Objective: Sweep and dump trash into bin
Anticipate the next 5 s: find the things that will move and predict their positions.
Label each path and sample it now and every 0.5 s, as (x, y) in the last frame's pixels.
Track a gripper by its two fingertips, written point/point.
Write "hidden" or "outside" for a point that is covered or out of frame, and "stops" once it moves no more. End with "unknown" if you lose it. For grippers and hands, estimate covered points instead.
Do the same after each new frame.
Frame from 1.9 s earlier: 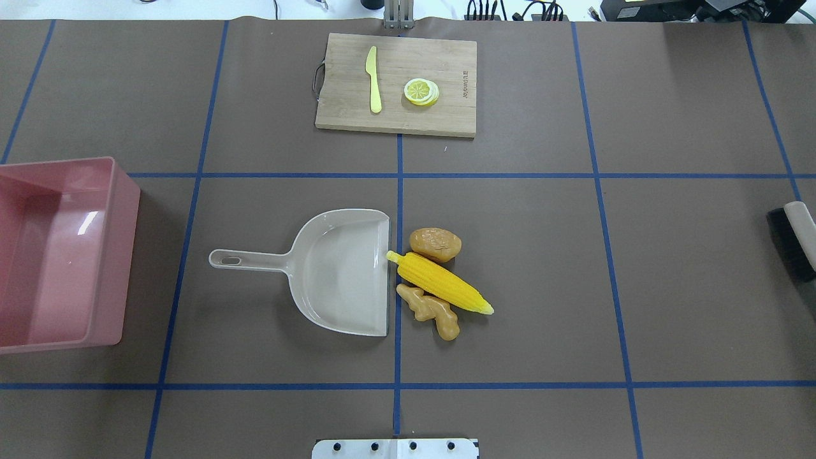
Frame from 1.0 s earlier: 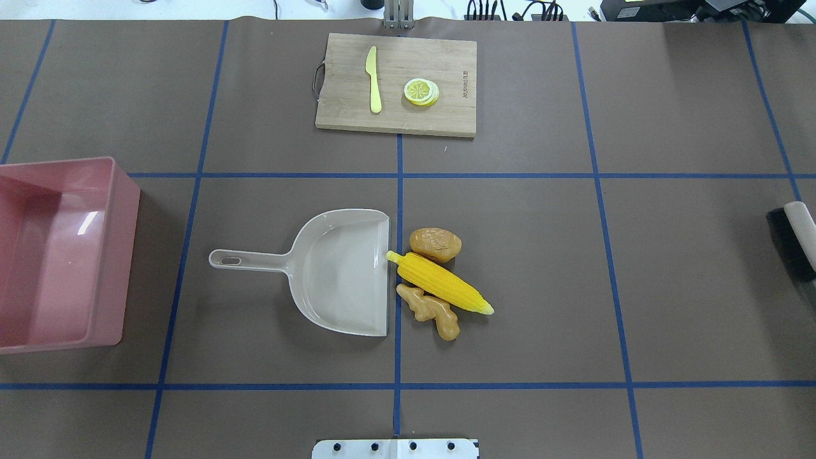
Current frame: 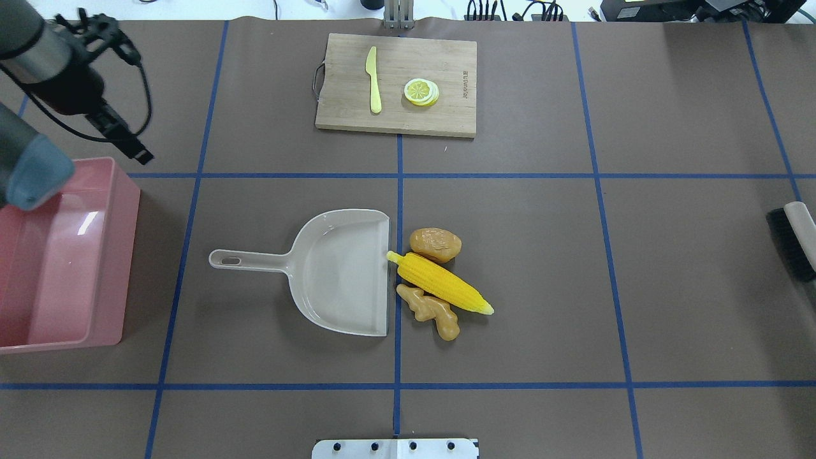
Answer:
beige brush with black bristles: (798, 247) (798, 247) (798, 247) (800, 248) (802, 248) (799, 251) (744, 273) (664, 289) (596, 297) (543, 302) (499, 308)
robot's left gripper: (121, 132)/(146, 162) (241, 158)/(255, 199) (258, 170)/(268, 215) (253, 178)/(256, 227) (252, 218)/(250, 266) (287, 252)/(284, 299) (292, 257)/(288, 304) (295, 253)/(292, 299) stops
robot's right gripper: outside outside outside outside outside outside (762, 332)/(775, 331) (676, 353)/(690, 352) (585, 347)/(600, 346) (533, 353)/(548, 352) (504, 368)/(520, 366)

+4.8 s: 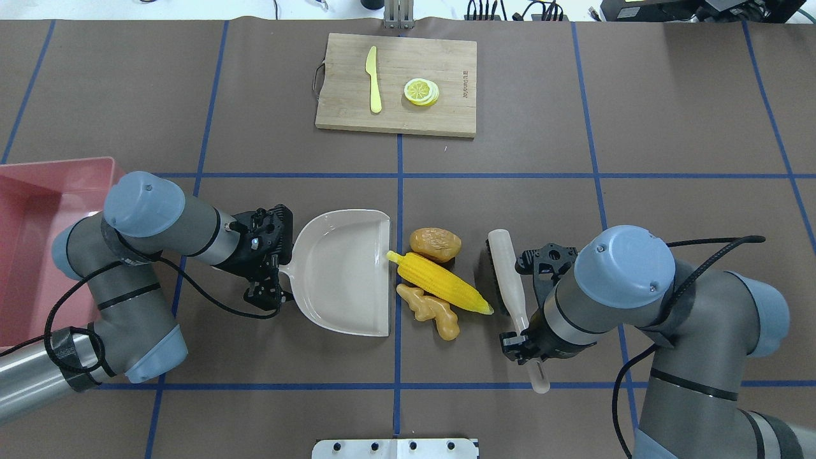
beige brush with black bristles: (514, 305) (482, 313) (449, 320) (422, 321) (399, 317) (375, 312) (379, 289) (408, 259) (452, 260) (475, 263) (446, 272)
yellow corn cob: (441, 283) (427, 280) (413, 277) (397, 277) (378, 280) (360, 283) (352, 284) stops
brown potato: (435, 244) (433, 239) (431, 234) (429, 233) (428, 233) (427, 234) hidden hidden hidden (425, 235) (413, 238)
tan ginger root: (430, 311) (418, 317) (406, 324) (395, 326) (385, 325) (374, 324) stops
robot's right gripper: (518, 361)/(533, 359) (487, 373)/(503, 372) (448, 375)/(463, 374) (409, 377)/(425, 377) (382, 374)/(399, 374) (359, 369)/(376, 370) (350, 351)/(367, 353) (404, 299)/(421, 301) (485, 273)/(501, 272) (481, 318)/(496, 316) (445, 321)/(460, 319)

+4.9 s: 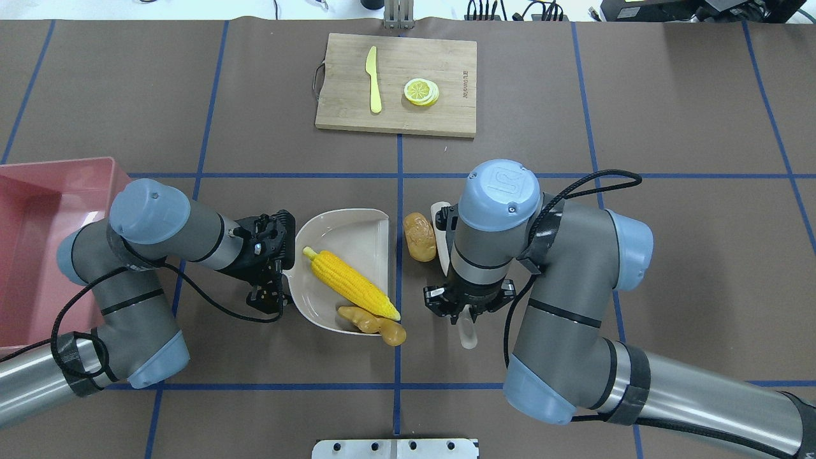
beige brush with black bristles: (453, 272) (417, 273) (392, 273) (376, 266) (446, 228) (558, 207) (674, 215) (756, 225) (773, 231) (756, 229) (676, 233)
brown potato: (420, 237) (388, 243) (364, 247) (348, 244) (349, 243) (350, 241) (350, 238) (348, 235) stops
tan ginger root: (372, 324) (372, 324) (372, 324) (372, 324) (372, 324) (376, 322) (387, 316) (396, 313) (403, 325) (395, 335) (389, 335)
robot's left gripper: (297, 256)/(296, 301) (297, 255)/(296, 300) (297, 255)/(296, 300) (297, 255)/(296, 300) (297, 255)/(296, 300) (298, 259)/(298, 298) (301, 273)/(301, 285) (301, 279)/(301, 279) stops
robot's right gripper: (454, 322)/(469, 320) (414, 323)/(429, 323) (383, 324)/(399, 324) (365, 318)/(382, 318) (419, 285)/(436, 286) (570, 257)/(587, 257) (697, 269)/(715, 268) (774, 289)/(792, 288) (791, 295)/(809, 294) (772, 289)/(790, 290) (676, 291)/(693, 294)

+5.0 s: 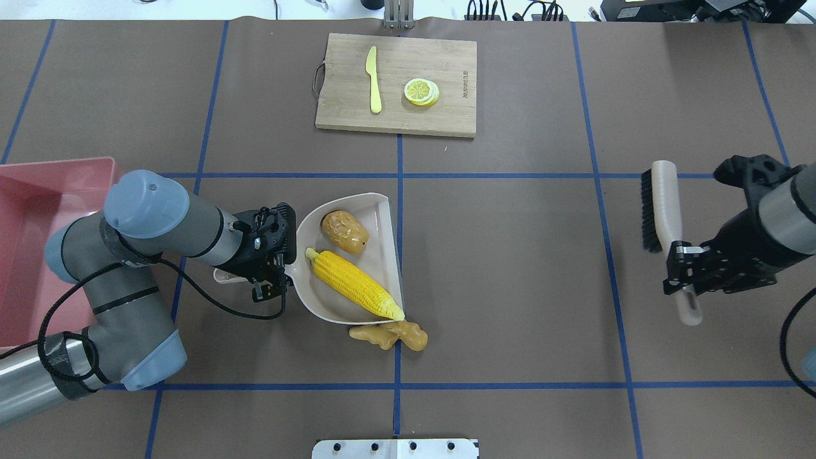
beige dustpan: (324, 260) (313, 258) (300, 262) (294, 265) (287, 267) (285, 271) (283, 276) (280, 279) (278, 283) (278, 294) (278, 299)
beige brush with black bristles: (668, 233) (584, 268) (518, 317) (487, 363) (465, 373) (454, 375) (443, 377) (430, 376) (412, 369) (391, 356) (373, 337)
yellow corn cob: (354, 284) (338, 282) (321, 285) (313, 288) (304, 290) (302, 294) (300, 298) (298, 301) (297, 305) (295, 315) (296, 320)
brown potato: (344, 231) (336, 227) (326, 231) (321, 233) (315, 234) (313, 238) (312, 243) (310, 247) (307, 251) (306, 262) (306, 268)
tan ginger root: (389, 335) (389, 335) (385, 335) (384, 337) (383, 337) (382, 336) (380, 336) (374, 335) (363, 336) stops
robot's left gripper: (298, 276)/(298, 276) (284, 263)/(284, 263) (271, 259)/(271, 259) (266, 260)/(266, 260) (255, 257)/(255, 257) (252, 261)/(252, 261) (252, 266)/(252, 266) (251, 268)/(251, 268) (248, 272)/(248, 272) (245, 284)/(245, 284) (244, 288)/(244, 288)
robot's right gripper: (668, 291)/(684, 295) (573, 327)/(590, 331) (510, 377)/(528, 381) (483, 432)/(502, 433) (471, 442)/(489, 440) (461, 445)/(478, 441) (455, 447)/(472, 443) (436, 443)/(453, 438) (419, 430)/(436, 425) (392, 414)/(409, 410) (368, 392)/(386, 389)

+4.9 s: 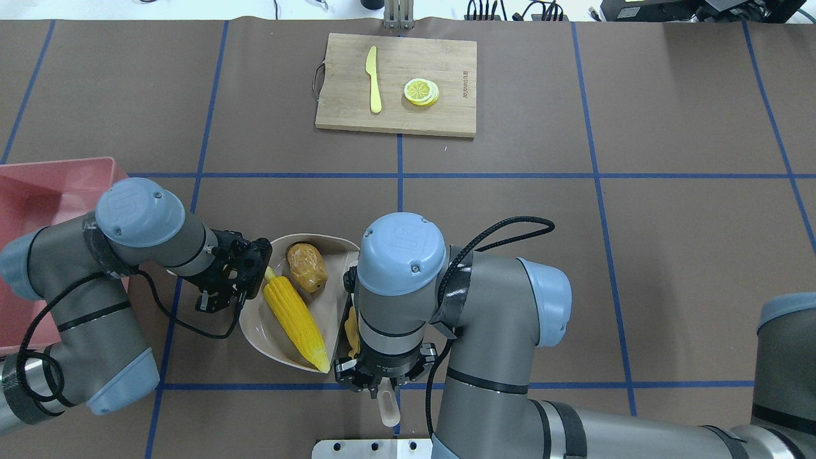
beige brush with black bristles: (372, 342) (378, 318) (387, 298) (420, 332) (424, 381) (405, 384) (372, 369) (329, 334) (311, 306) (335, 290) (366, 308)
tan ginger root: (360, 333) (363, 333) (366, 334) (366, 334) (365, 334) (359, 334) (351, 334) hidden hidden hidden (334, 324)
robot's right gripper: (372, 396)/(389, 392) (352, 367)/(370, 365) (376, 351)/(394, 349) (427, 388)/(444, 385) (431, 439)/(449, 435) (418, 453)/(435, 448) (374, 429)/(391, 424) (312, 389)/(330, 385) (303, 366)/(322, 364) (321, 345)/(340, 343) (368, 358)/(386, 356)

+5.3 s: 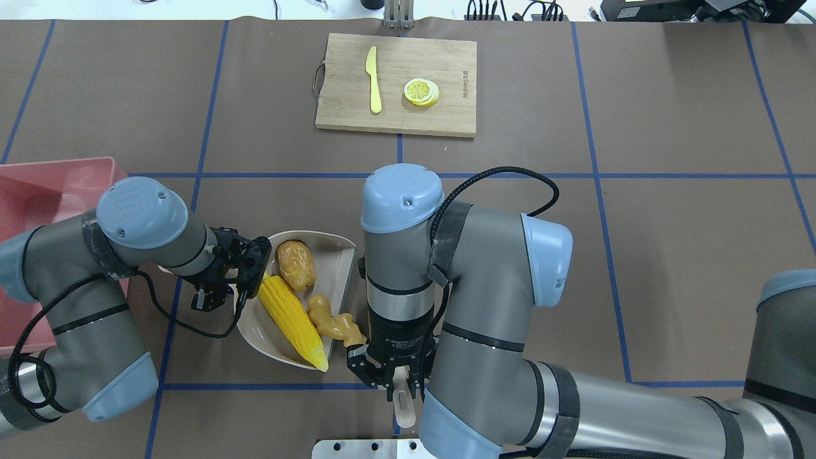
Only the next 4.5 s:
beige brush with black bristles: (390, 343) (391, 364) (391, 385) (377, 387) (349, 374) (322, 362) (314, 352) (312, 339) (324, 309) (365, 284)
yellow corn cob: (292, 319) (292, 321) (292, 324) (292, 325) (293, 326) (293, 326) (293, 326) (294, 326) (297, 328) (302, 331)
robot's left gripper: (238, 284)/(238, 284) (238, 287)/(238, 287) (239, 289)/(239, 289) (239, 291)/(239, 291) (239, 291)/(239, 291) (239, 291)/(239, 291) (240, 290)/(240, 290) (240, 291)/(240, 291) (243, 291)/(243, 291) (249, 298)/(249, 298)
robot's right gripper: (389, 398)/(407, 396) (399, 431)/(417, 428) (399, 452)/(418, 448) (378, 455)/(397, 450) (351, 440)/(370, 435) (329, 425)/(349, 421) (322, 416)/(342, 412) (318, 404)/(338, 401) (317, 379)/(338, 377) (361, 348)/(380, 346)

